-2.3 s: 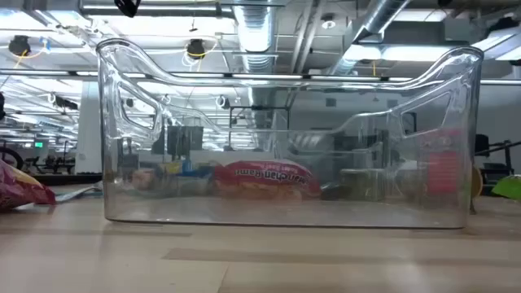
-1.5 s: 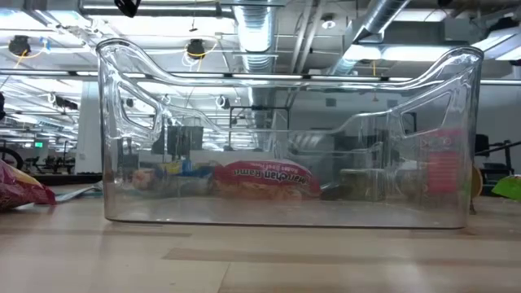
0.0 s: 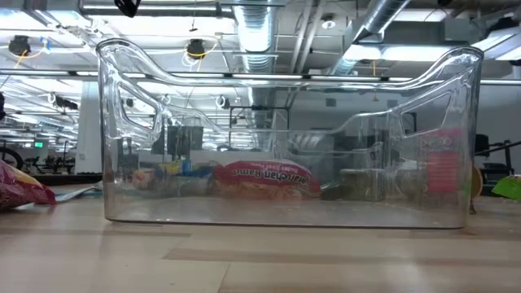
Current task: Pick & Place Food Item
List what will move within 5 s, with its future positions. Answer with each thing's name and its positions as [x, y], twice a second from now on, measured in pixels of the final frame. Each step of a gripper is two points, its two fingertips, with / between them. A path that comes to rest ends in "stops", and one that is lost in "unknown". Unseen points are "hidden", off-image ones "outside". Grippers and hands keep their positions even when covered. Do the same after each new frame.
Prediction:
left gripper: [129, 16]/[133, 16] [135, 9]/[139, 9] outside outside outside outside outside outside outside outside [32, 120]/[80, 97]

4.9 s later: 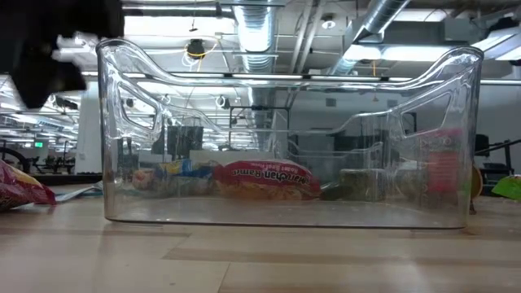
red roast beef ramen packet: [13, 186] [13, 186] [14, 186] [14, 185] [14, 170] [15, 124] [106, 45] [161, 59] [202, 98] [243, 177] [255, 179]
left gripper: [31, 108]/[83, 88] [34, 165]/[67, 133] [34, 173]/[58, 148] [34, 181]/[50, 163] [36, 166]/[46, 154] [46, 104]/[56, 98] outside outside [215, 63]/[221, 55] [229, 76]/[238, 55] outside

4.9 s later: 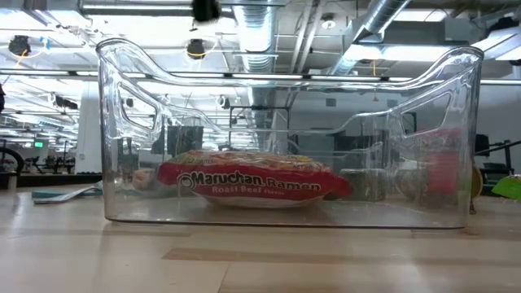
pink and green ramen packet: [513, 187] [513, 187] [513, 187] [513, 187] [513, 187] [513, 187] [513, 187] [514, 187] [515, 187] [517, 165] [515, 101]

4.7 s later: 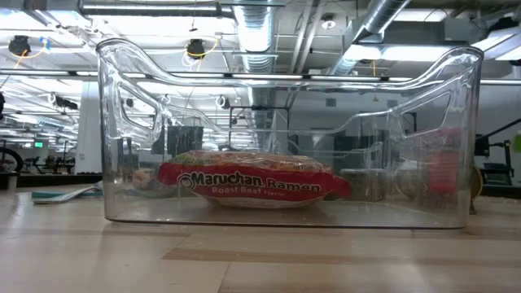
pink and green ramen packet: [519, 143] [512, 73] [481, 16] [369, 19] [339, 28] [358, 24] [358, 42] [359, 86] [364, 106] [359, 112] [366, 139]
right gripper: outside outside outside outside [376, 11]/[388, 23] outside [381, 13]/[394, 18] [378, 54]/[391, 59] [384, 77]/[397, 80] [377, 77]/[409, 81] [387, 84]/[411, 82]

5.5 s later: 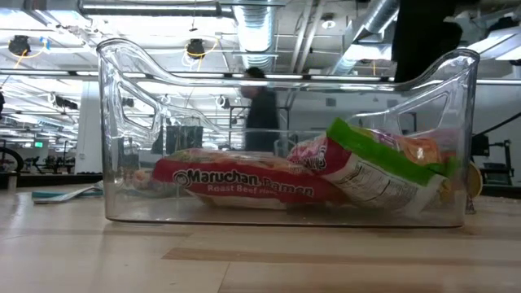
orange ramen packet: [161, 179] [161, 179] [161, 179] [161, 179] [161, 179] [161, 179] [161, 179] [161, 179] [162, 178] [164, 171] [180, 140]
left gripper: outside outside outside [181, 80]/[197, 76] [167, 122]/[185, 129] [158, 151]/[184, 156] [147, 163]/[174, 173] [147, 168]/[173, 177] [155, 168]/[171, 173] [162, 159]/[170, 161] [174, 120]/[180, 121]

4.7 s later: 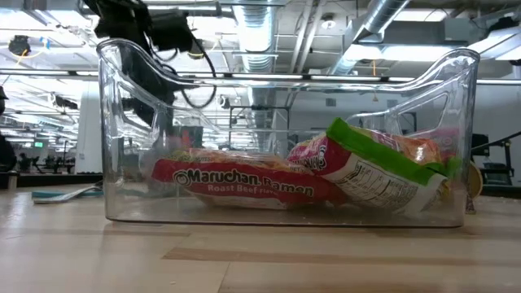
orange ramen packet: [168, 159] [188, 127] [214, 87] [236, 54] [234, 90] [232, 127] [220, 122] [216, 130] stops
left gripper: [164, 142]/[171, 144] [180, 106]/[187, 105] [197, 63]/[204, 60] [207, 27]/[216, 24] [205, 59]/[217, 52] [171, 110]/[195, 96] [156, 99]/[181, 92] [175, 83]/[194, 74] [166, 112]/[186, 107] [160, 132]/[184, 129] [157, 146]/[184, 145]

